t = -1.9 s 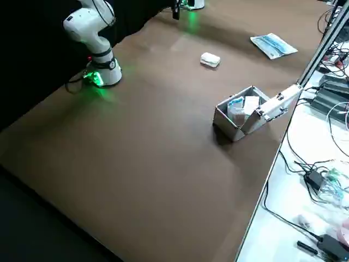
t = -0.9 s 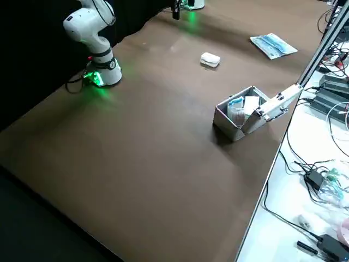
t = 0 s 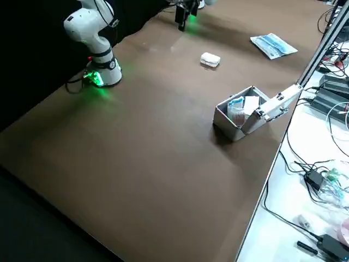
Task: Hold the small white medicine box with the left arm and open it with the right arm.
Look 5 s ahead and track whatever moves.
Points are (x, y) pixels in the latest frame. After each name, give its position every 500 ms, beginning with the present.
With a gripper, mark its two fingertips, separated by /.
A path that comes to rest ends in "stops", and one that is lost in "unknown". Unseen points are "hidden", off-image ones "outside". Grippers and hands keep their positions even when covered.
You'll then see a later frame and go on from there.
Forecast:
left gripper: (182, 30)/(194, 15) (191, 44)/(205, 29) (195, 52)/(208, 38) (194, 58)/(207, 44) (194, 63)/(206, 50) (194, 64)/(204, 52) (193, 63)/(202, 54) (195, 62)/(201, 56) (198, 61)/(201, 58) stops
right gripper: outside outside outside outside (254, 15)/(266, 26) (246, 23)/(258, 32) (235, 33)/(246, 42) (223, 43)/(235, 52) (213, 53)/(226, 61) (210, 56)/(224, 65) (208, 57)/(222, 66)

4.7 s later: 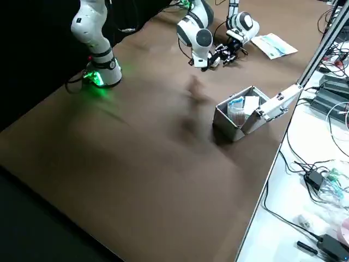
left gripper: (198, 60)/(201, 58) (200, 61)/(202, 59) (201, 61)/(203, 60) (202, 61)/(205, 60) (204, 62)/(206, 60) (205, 62)/(207, 60) (206, 61)/(208, 59) (206, 60)/(208, 59) (207, 59)/(209, 57) stops

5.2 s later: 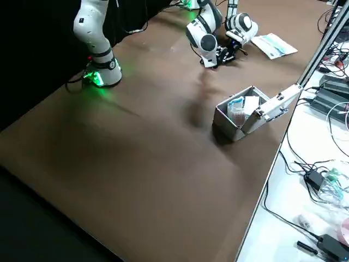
right gripper: (207, 57)/(217, 64) (207, 57)/(217, 64) (207, 57)/(217, 64) (207, 57)/(217, 64) (207, 57)/(218, 65) (210, 56)/(223, 65) (213, 55)/(227, 65) (220, 51)/(233, 60) (226, 44)/(239, 54) (233, 38)/(244, 49) (242, 30)/(251, 42)

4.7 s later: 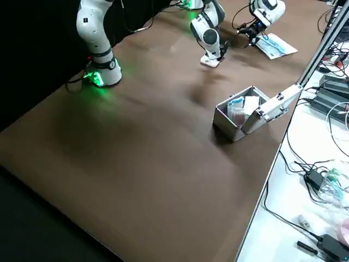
left gripper: (213, 53)/(215, 51) (213, 53)/(215, 52) (213, 53)/(215, 52) (213, 54)/(215, 52) (214, 54)/(216, 52) (214, 54)/(216, 52) (216, 54)/(218, 52) (218, 53)/(220, 52) (220, 45)/(222, 44) (221, 37)/(223, 36) (217, 30)/(219, 29)
right gripper: (235, 35)/(245, 47) (245, 28)/(253, 39) (255, 20)/(261, 31) (262, 13)/(267, 25) (264, 6)/(269, 20) (266, 1)/(271, 16) outside outside outside outside outside

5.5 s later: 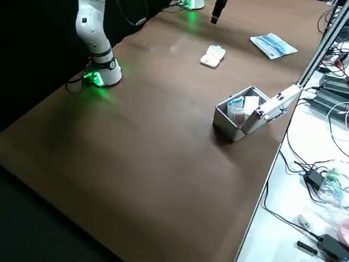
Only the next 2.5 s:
left gripper: (213, 23)/(215, 22) (205, 21)/(209, 17) (198, 19)/(202, 13) (190, 18)/(196, 8) (189, 21)/(198, 9) (188, 25)/(200, 10)

